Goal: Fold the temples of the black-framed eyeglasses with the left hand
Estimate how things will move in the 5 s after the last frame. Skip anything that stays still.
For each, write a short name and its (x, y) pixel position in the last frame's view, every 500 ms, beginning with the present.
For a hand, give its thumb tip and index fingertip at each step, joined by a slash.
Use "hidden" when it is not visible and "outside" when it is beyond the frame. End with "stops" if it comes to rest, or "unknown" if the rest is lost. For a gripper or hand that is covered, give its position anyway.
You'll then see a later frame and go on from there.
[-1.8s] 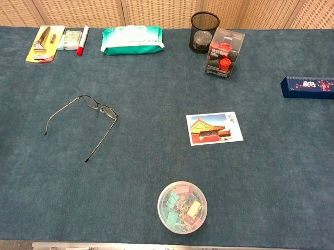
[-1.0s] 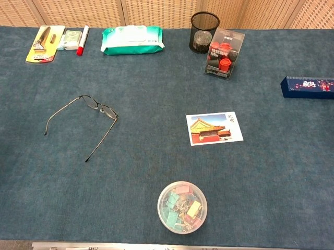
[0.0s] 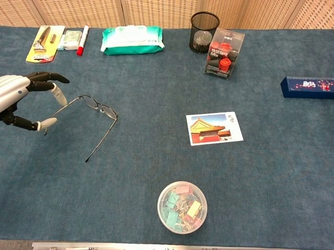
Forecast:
black-framed eyeglasses: (89, 115) (89, 115) (89, 115) (89, 115) (89, 115) (97, 110) (102, 104) (104, 101) stops
five-fingered robot hand: (56, 120)/(65, 105) (77, 122)/(86, 109) (85, 125)/(94, 112) (90, 125)/(99, 115) (95, 123)/(106, 112) (105, 121)/(116, 110) (108, 119)/(119, 107) (102, 112)/(113, 100) (84, 94)/(95, 79) (70, 67)/(79, 46) (56, 57)/(63, 16)

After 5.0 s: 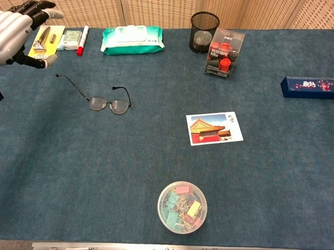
five-fingered robot hand: (56, 57)/(63, 16) (59, 66)/(64, 18) (67, 70)/(72, 20) (79, 75)/(85, 24) (92, 83)/(99, 35) (104, 92)/(113, 47) (112, 96)/(122, 52) (117, 96)/(128, 52) (116, 93)/(127, 48) (112, 90)/(123, 47) (113, 95)/(124, 53)

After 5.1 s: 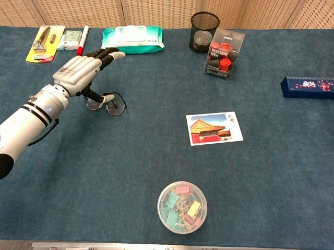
five-fingered robot hand: (114, 96)/(125, 55) (118, 101)/(130, 61) (120, 104)/(131, 65) (113, 94)/(125, 53) (86, 82)/(95, 35) (83, 73)/(89, 16) (93, 72)/(101, 7) (113, 78)/(123, 15) (124, 78)/(131, 16) (133, 85)/(141, 26) (139, 89)/(146, 34)

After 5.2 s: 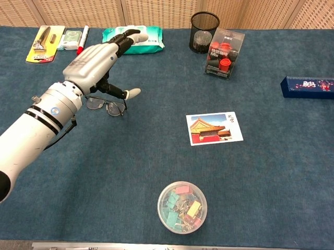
five-fingered robot hand: (140, 90)/(148, 37) (136, 88)/(142, 37) (131, 88)/(136, 38) (129, 89)/(135, 40) (126, 83)/(133, 43) (124, 86)/(130, 48) (120, 87)/(126, 50) (117, 90)/(122, 55) (114, 93)/(119, 60) (114, 96)/(120, 65) (114, 99)/(120, 67)

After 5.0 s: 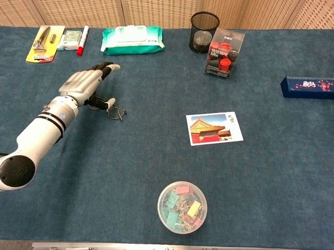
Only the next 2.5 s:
five-fingered robot hand: (114, 99)/(120, 67) (114, 101)/(119, 69) (115, 96)/(120, 64) (93, 72)/(99, 40) (36, 80)/(46, 50) outside

